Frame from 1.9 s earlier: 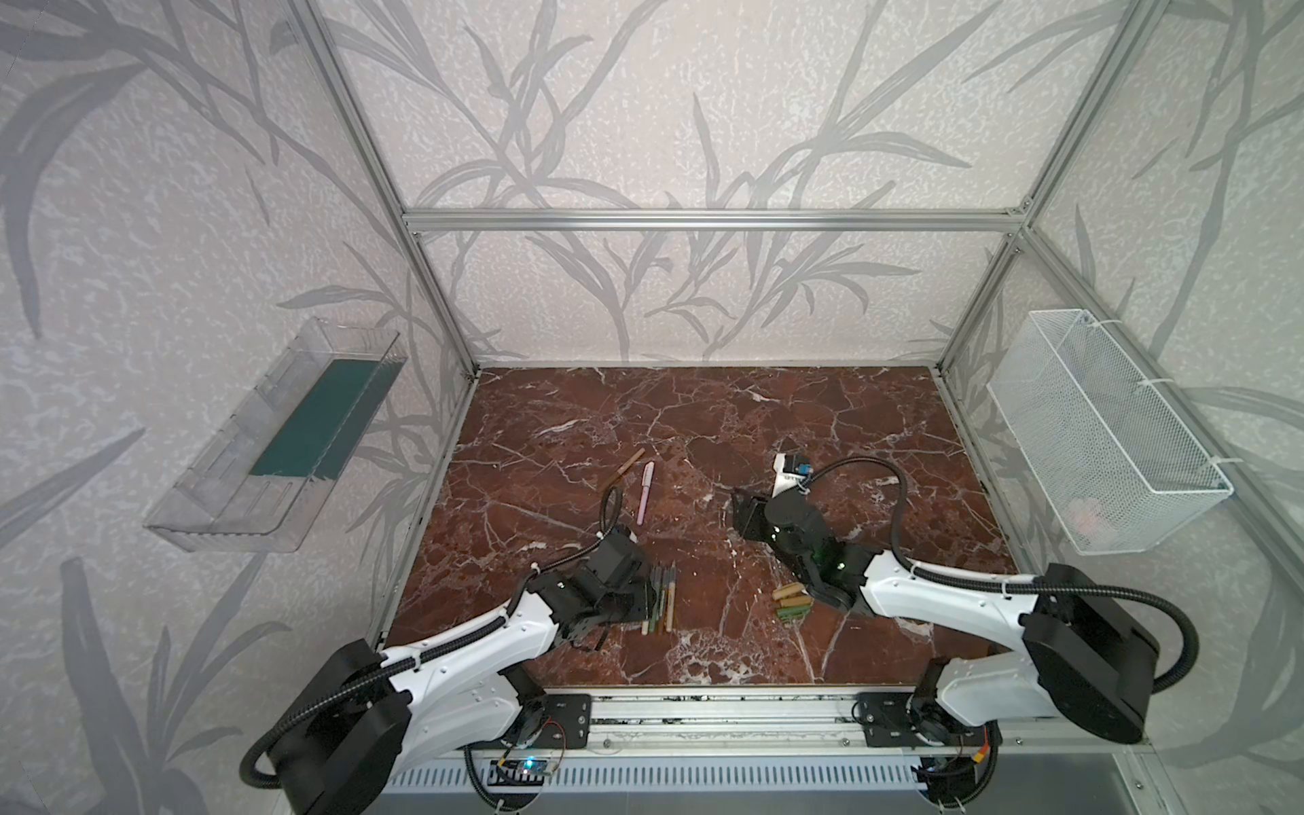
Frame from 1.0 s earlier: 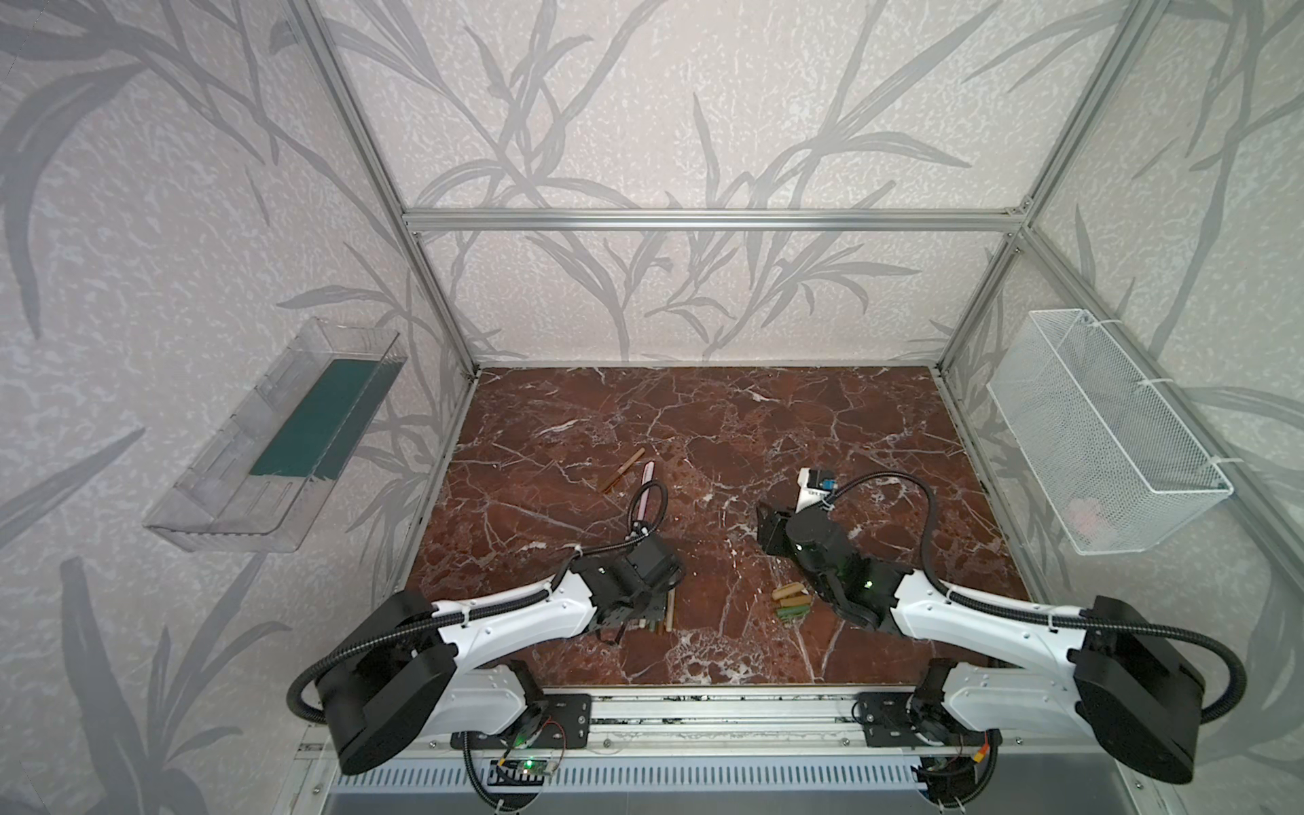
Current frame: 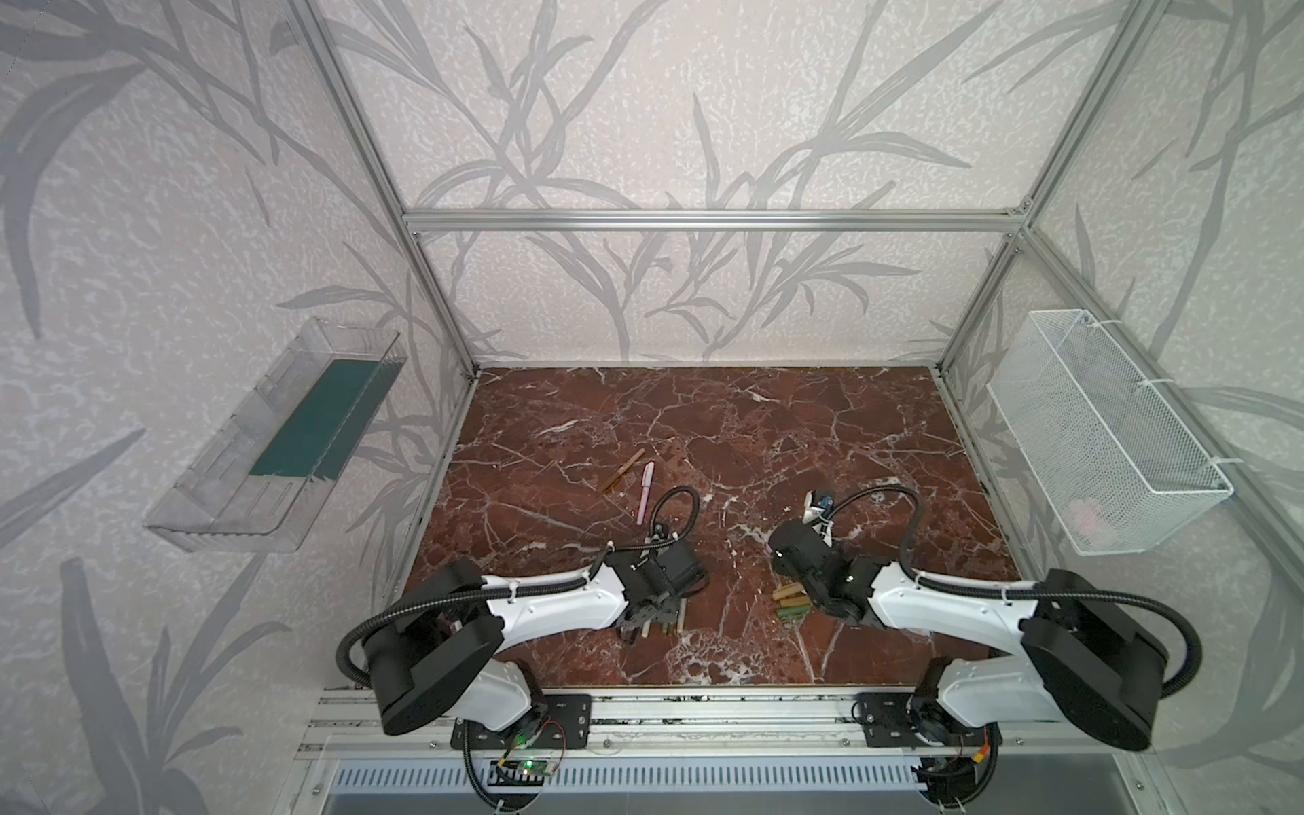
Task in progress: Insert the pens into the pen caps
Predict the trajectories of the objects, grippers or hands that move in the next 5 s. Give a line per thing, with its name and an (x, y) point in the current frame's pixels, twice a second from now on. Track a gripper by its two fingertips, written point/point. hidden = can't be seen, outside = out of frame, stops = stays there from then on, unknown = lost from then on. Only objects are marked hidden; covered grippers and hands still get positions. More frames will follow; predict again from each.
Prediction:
left gripper: (642, 617)/(662, 613) (651, 614)/(666, 608) stops
right gripper: (774, 538)/(774, 564) (776, 534)/(774, 559) (780, 566)/(781, 590) (780, 572)/(782, 595) (764, 577)/(768, 597) (723, 575)/(725, 591) (731, 587)/(736, 603) (737, 597)/(742, 615) stops

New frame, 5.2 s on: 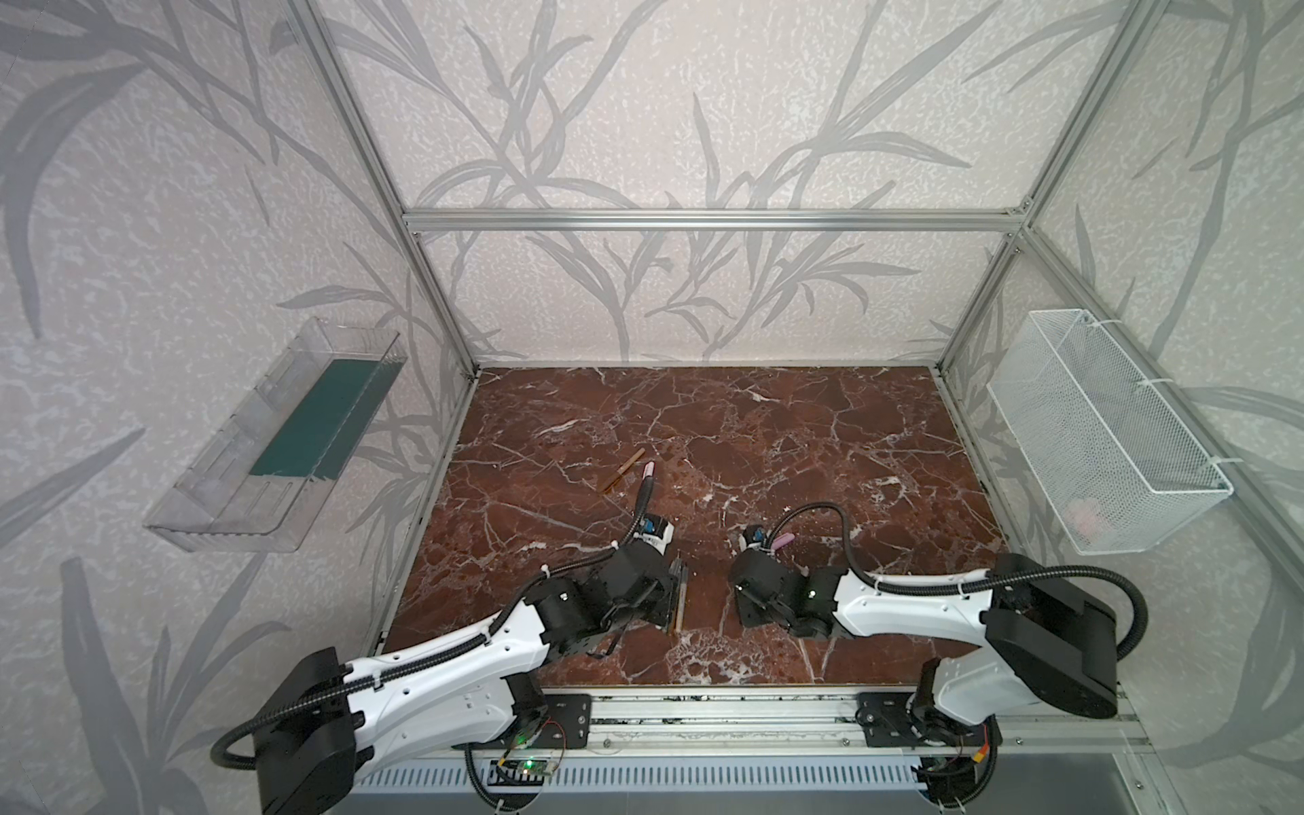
beige pen: hidden hidden (700, 590) (705, 588) (704, 584) (699, 583) (695, 583) (691, 577) (686, 566) (681, 555) (677, 544)
tan pen cap: hidden hidden (754, 527) (727, 510) (714, 511) (711, 513) (706, 518) (699, 530) (691, 521) (683, 512) (674, 503)
left gripper: (660, 611)/(668, 603) (668, 607)/(676, 598) (703, 588)/(707, 578) (709, 584)/(713, 574) (706, 581)/(710, 570) (701, 580)/(705, 569) (698, 579)/(702, 568) (693, 575)/(697, 564) (688, 562)/(691, 551) (683, 549)/(685, 539) (678, 536)/(678, 526)
right gripper: (736, 601)/(744, 617) (753, 588)/(757, 601) (753, 521)/(754, 531) (728, 504)/(727, 514) (715, 505)/(714, 515) (713, 506)/(711, 517) (707, 510)/(706, 520) (699, 522)/(701, 532) (697, 540)/(702, 555) (695, 558)/(702, 578) (693, 577)/(703, 601)

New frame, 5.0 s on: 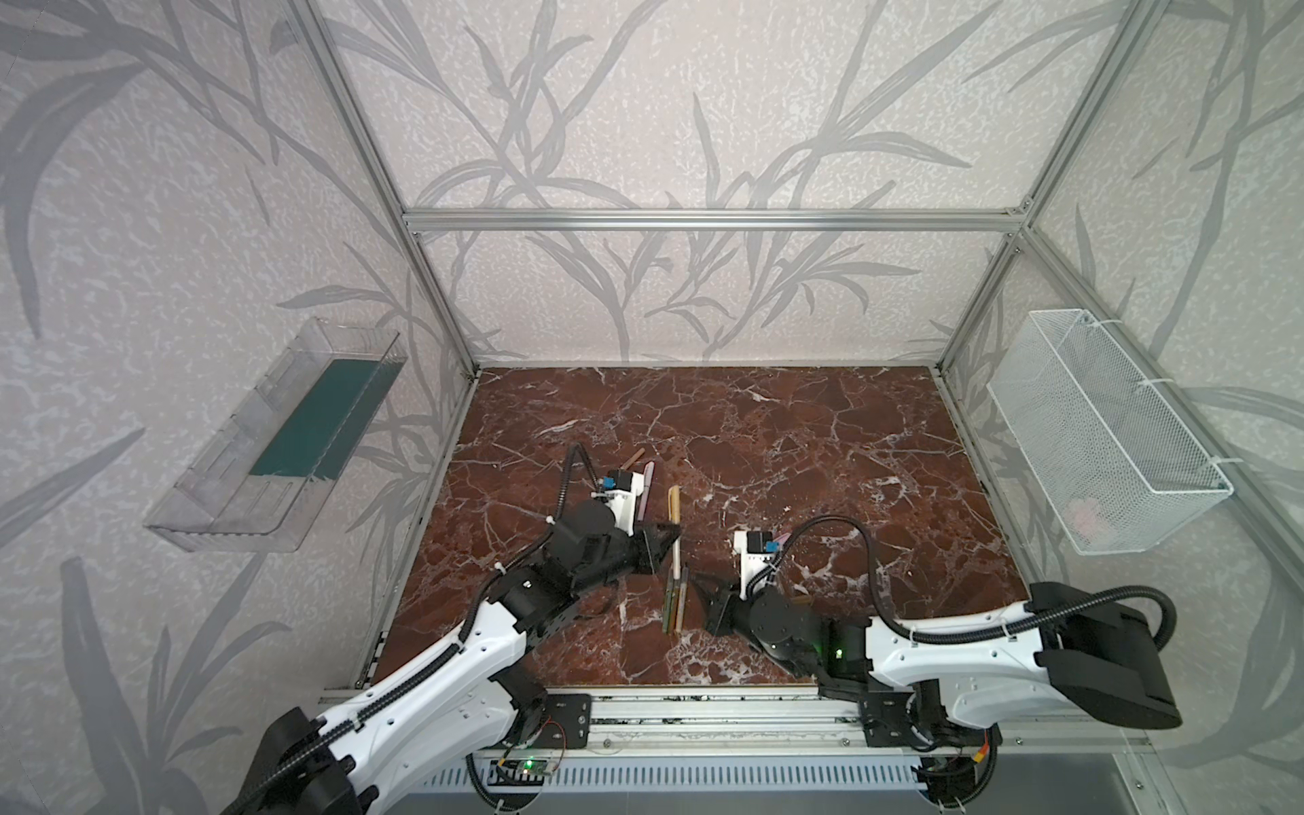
beige pen: (677, 544) (670, 528) (664, 524) (663, 513) (669, 505) stops
tan pen cap: (674, 503) (670, 489) hidden hidden hidden hidden hidden (670, 475) stops
left gripper: (678, 536)/(678, 526) (674, 528)/(674, 517) (672, 530)/(673, 516) (672, 520)/(682, 510) (676, 508)/(694, 506) (680, 500)/(703, 501) (669, 498)/(684, 485) (653, 542)/(656, 510) (648, 614)/(654, 584) (643, 634)/(651, 607) (645, 634)/(653, 607)
right gripper: (693, 577)/(703, 601) (732, 566)/(741, 592) (774, 549)/(777, 578) (787, 545)/(788, 575) (785, 542)/(788, 572) (780, 539)/(784, 568) (779, 533)/(782, 564) (779, 533)/(780, 562) (769, 535)/(770, 561) stops

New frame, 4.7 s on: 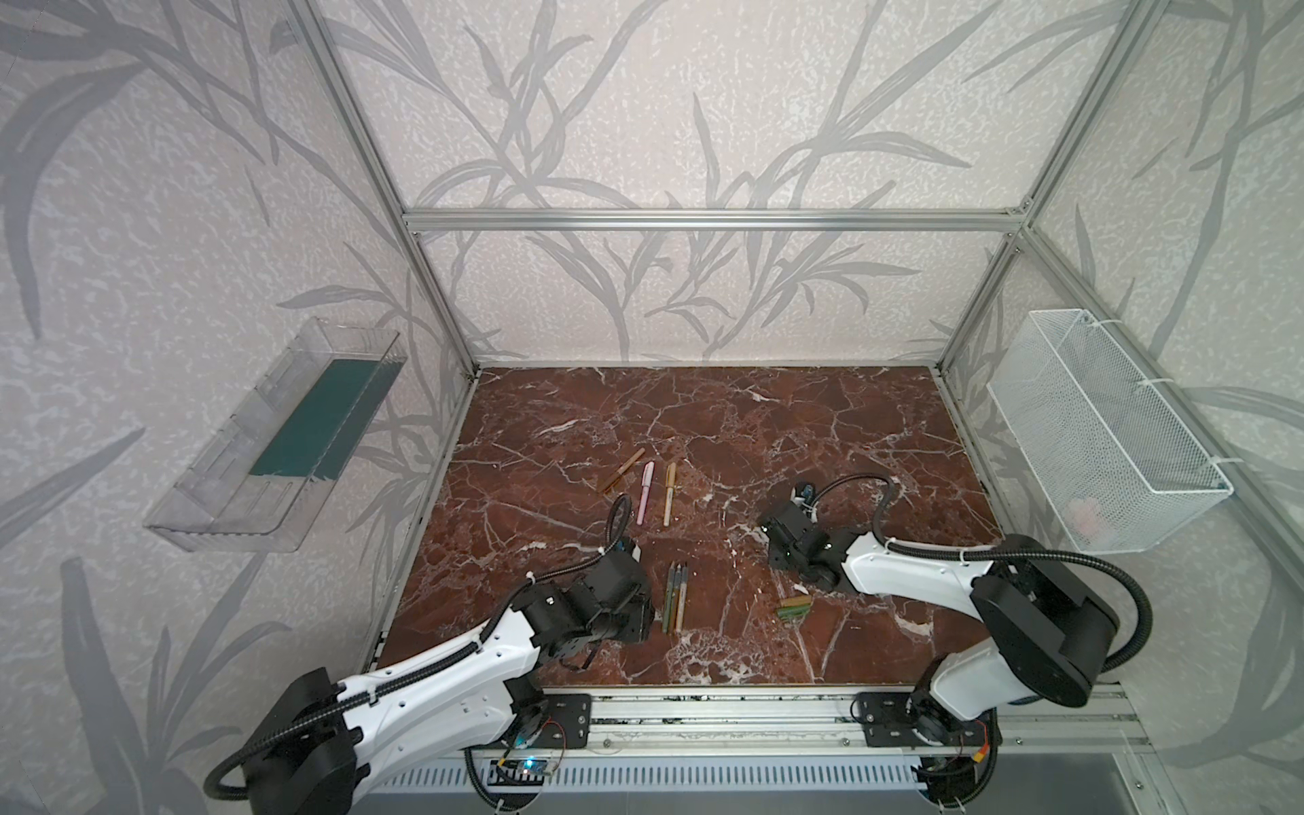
left gripper: (644, 634)/(652, 607) (645, 634)/(653, 607) (646, 634)/(654, 607) (648, 629)/(657, 604) (653, 624)/(661, 598) (656, 621)/(666, 597) (656, 621)/(670, 600) (628, 612)/(638, 585) (618, 617)/(626, 590) (629, 623)/(640, 600) (643, 628)/(659, 609)
right gripper: (768, 538)/(770, 562) (765, 538)/(766, 561) (762, 533)/(763, 554) (751, 527)/(753, 548) (737, 526)/(739, 548) (740, 528)/(740, 550) (745, 528)/(745, 550) (746, 528)/(746, 550) (741, 524)/(741, 545) (750, 526)/(749, 547) (763, 530)/(762, 550)

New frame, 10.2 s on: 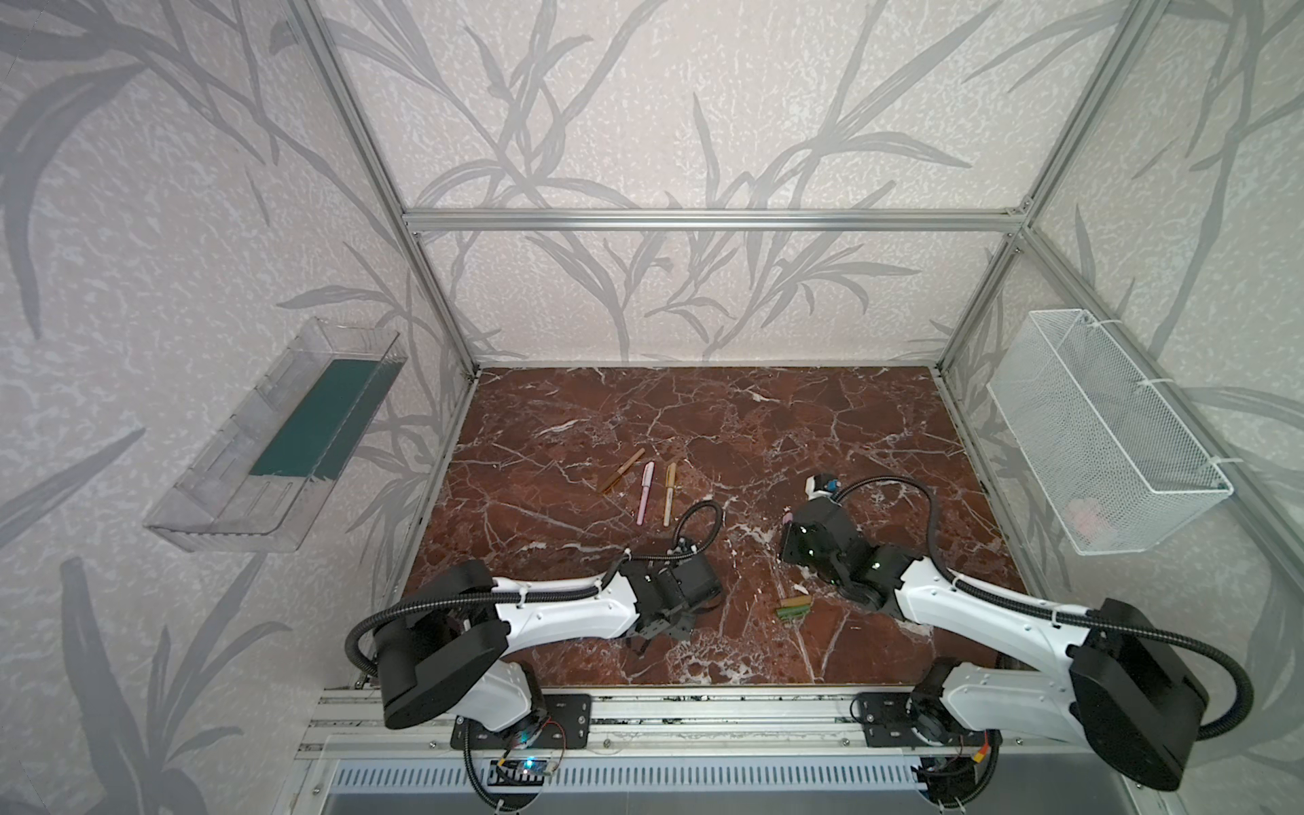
pink pen cap: (786, 524) (787, 524) (789, 524) (790, 526) (746, 513) (723, 509) (725, 504) (722, 502) (716, 503) (709, 506) (703, 509)
left gripper: (666, 628)/(689, 619) (671, 628)/(689, 620) (674, 626)/(690, 620) (674, 621)/(687, 615) (681, 591)/(687, 577) (705, 581)/(711, 570) (707, 581)/(713, 570) (707, 581)/(713, 570) (704, 577)/(710, 567) (697, 568)/(703, 558) (691, 560)/(697, 550)
right gripper: (786, 532)/(784, 548) (787, 532)/(785, 548) (789, 532)/(787, 549) (790, 534)/(789, 550) (744, 515)/(748, 526) (721, 509)/(723, 520) (723, 506)/(723, 516) (720, 504)/(721, 514) (714, 504)/(716, 515) (707, 507)/(709, 517) (701, 509)/(703, 520)

